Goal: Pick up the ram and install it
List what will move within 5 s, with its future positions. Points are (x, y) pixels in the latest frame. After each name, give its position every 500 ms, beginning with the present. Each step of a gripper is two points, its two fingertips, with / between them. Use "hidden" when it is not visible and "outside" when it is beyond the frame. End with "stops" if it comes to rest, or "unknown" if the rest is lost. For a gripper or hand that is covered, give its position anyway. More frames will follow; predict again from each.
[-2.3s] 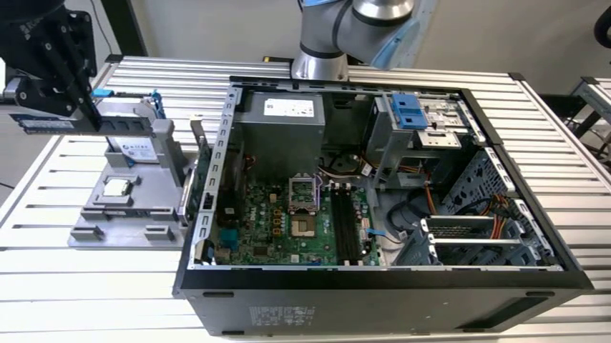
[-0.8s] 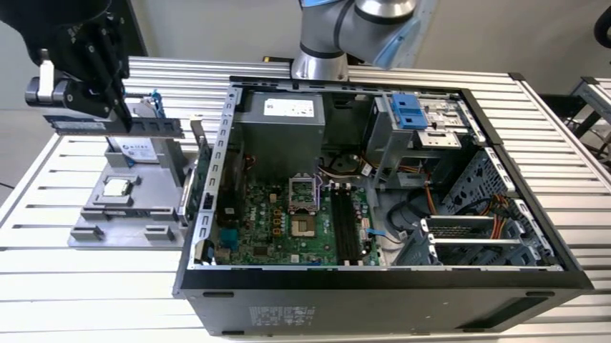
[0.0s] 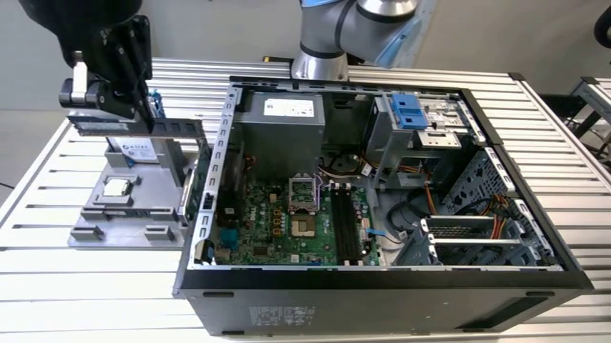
ram stick: (136, 128) (149, 128) (162, 129) (173, 129) (186, 129) (199, 129) (212, 130) (224, 130) (236, 130) (248, 130) (260, 131)
gripper: (144, 126)/(144, 126) (157, 127)/(157, 127) (169, 127)/(169, 127) (182, 128)/(182, 128) (194, 128)/(194, 128) (206, 129)/(206, 129) (219, 129)/(219, 129) (232, 130)/(232, 130) (244, 130)/(244, 130) (256, 131)/(256, 131) (268, 131)/(268, 131)

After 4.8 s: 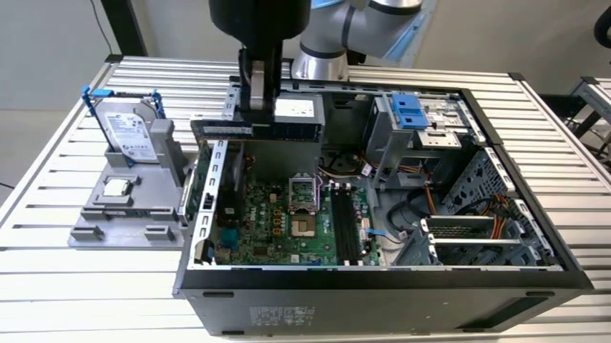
ram stick: (255, 131) (268, 131) (283, 131) (297, 132) (310, 132) (322, 133) (327, 133) (327, 133) (327, 133) (327, 133) (336, 135)
gripper: (263, 131)/(263, 131) (276, 131)/(276, 131) (288, 132)/(288, 132) (302, 132)/(302, 132) (315, 133)/(315, 133) (327, 133)/(327, 133) (331, 133)/(331, 133) (331, 134)/(331, 134) (331, 134)/(331, 134) (331, 134)/(331, 134) (337, 135)/(337, 135)

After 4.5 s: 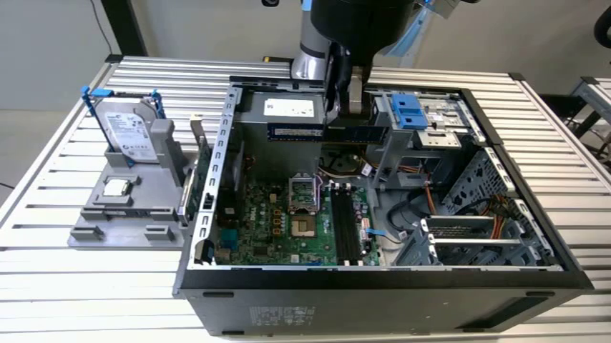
ram stick: (327, 133) (336, 135) (347, 136) (353, 137) (356, 137) (357, 137) (357, 137) (357, 137) (360, 137) (368, 137) (375, 137)
gripper: (331, 134)/(331, 134) (337, 135)/(337, 135) (349, 137)/(349, 137) (356, 138)/(356, 138) (358, 138)/(358, 138) (359, 138)/(359, 138) (359, 138)/(359, 138) (359, 138)/(359, 138) (359, 138)/(359, 138) (370, 138)/(370, 138) (381, 137)/(381, 137)

